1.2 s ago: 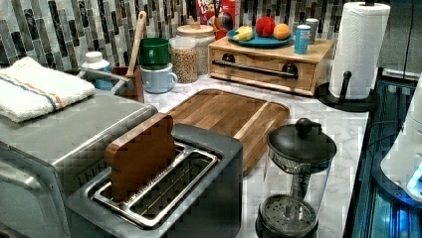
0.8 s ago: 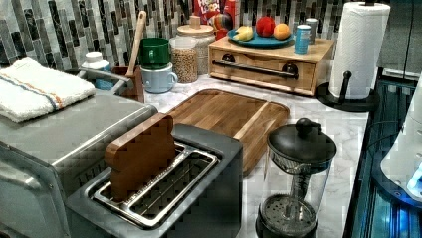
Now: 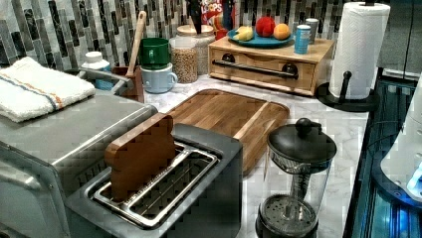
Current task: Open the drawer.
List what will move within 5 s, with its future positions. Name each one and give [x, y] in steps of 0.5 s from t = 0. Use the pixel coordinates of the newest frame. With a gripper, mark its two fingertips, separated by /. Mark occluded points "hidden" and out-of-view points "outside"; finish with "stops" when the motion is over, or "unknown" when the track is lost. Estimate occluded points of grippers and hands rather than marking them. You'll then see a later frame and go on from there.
wooden drawer with black handle: [270, 62] [270, 62] [270, 62] [270, 62] [270, 62] [270, 62] [270, 62] [270, 62] [270, 62] [268, 64] [258, 72]
black robot gripper: [198, 34]/[228, 28] [226, 47]/[243, 38] [236, 44]/[248, 35] [240, 46]/[250, 36] [239, 54]/[249, 42] [240, 63]/[249, 49] [246, 78]/[255, 63] [247, 84]/[258, 69] [245, 84]/[258, 69] [240, 86]/[255, 72] [226, 98]/[242, 82]

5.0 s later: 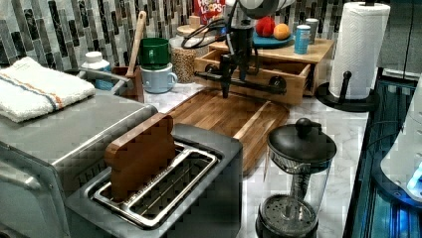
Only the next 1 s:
wooden drawer with black handle: [258, 72] [249, 79] [247, 81]
black robot gripper: [226, 98]/[242, 82] [213, 111]/[227, 92] [208, 112]/[224, 93]

